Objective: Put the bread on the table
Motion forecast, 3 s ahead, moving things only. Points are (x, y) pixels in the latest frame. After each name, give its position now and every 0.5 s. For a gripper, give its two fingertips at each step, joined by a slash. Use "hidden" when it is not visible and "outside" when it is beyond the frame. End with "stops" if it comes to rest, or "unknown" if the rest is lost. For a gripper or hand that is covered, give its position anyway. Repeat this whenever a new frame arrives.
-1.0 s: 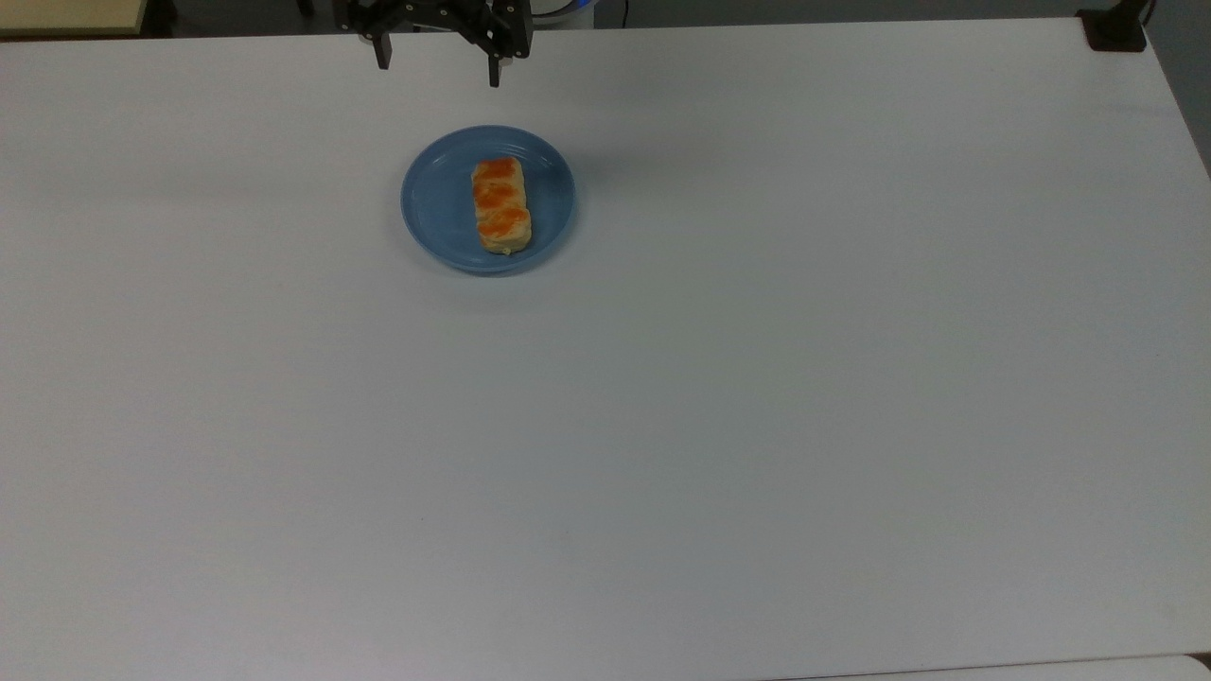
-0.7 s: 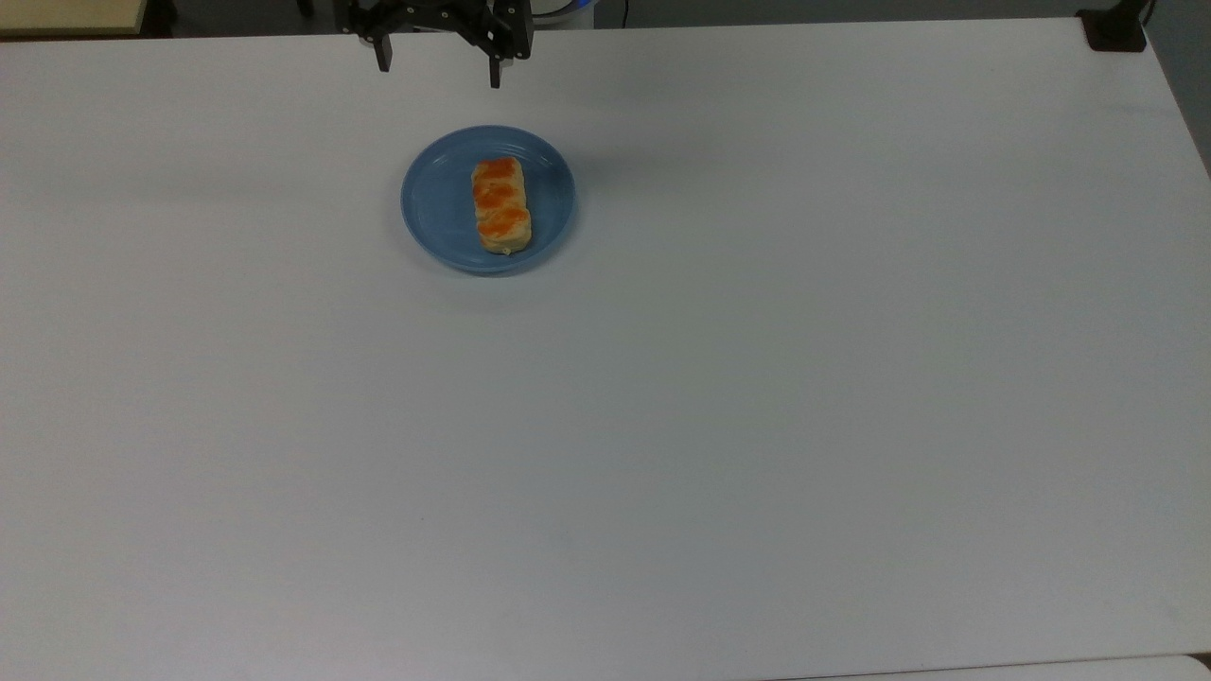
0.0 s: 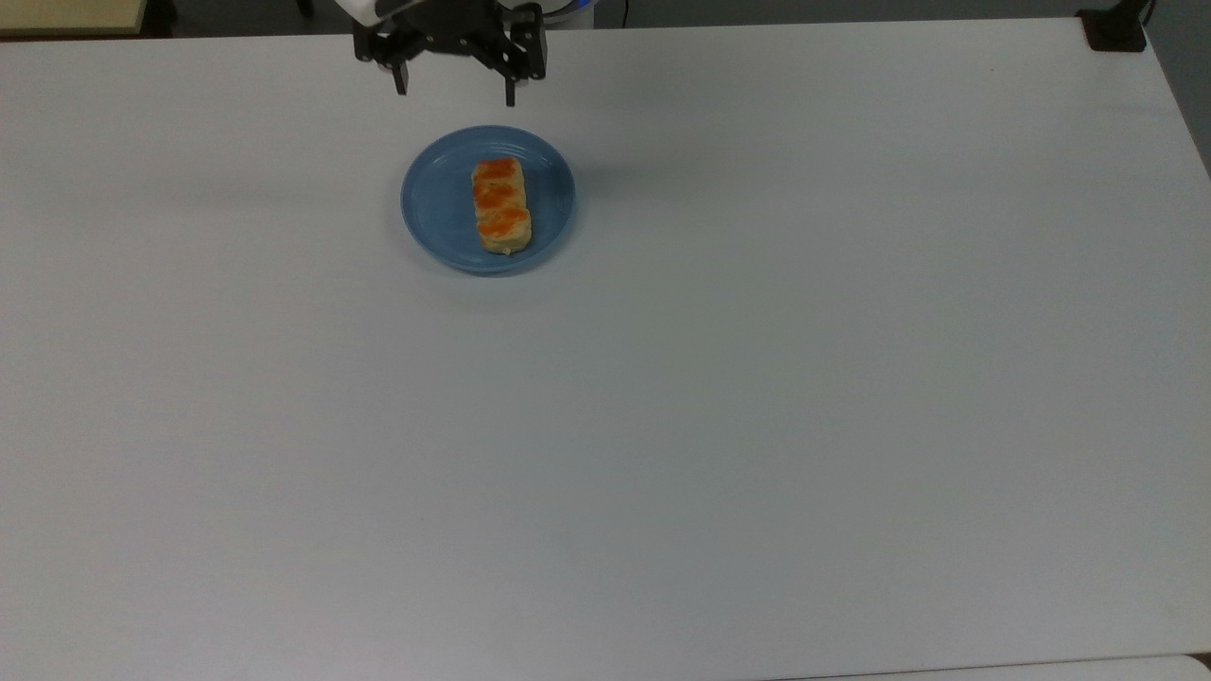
golden bread roll: (501, 206) (501, 206) (501, 206) (434, 216) (285, 235) (256, 330) (249, 347)
gripper: (408, 89)/(505, 99) (450, 184)/(534, 181) (461, 198)/(532, 187) (464, 198)/(490, 195) (265, 208)/(297, 209) (243, 322)/(287, 328) (248, 171)/(345, 191)

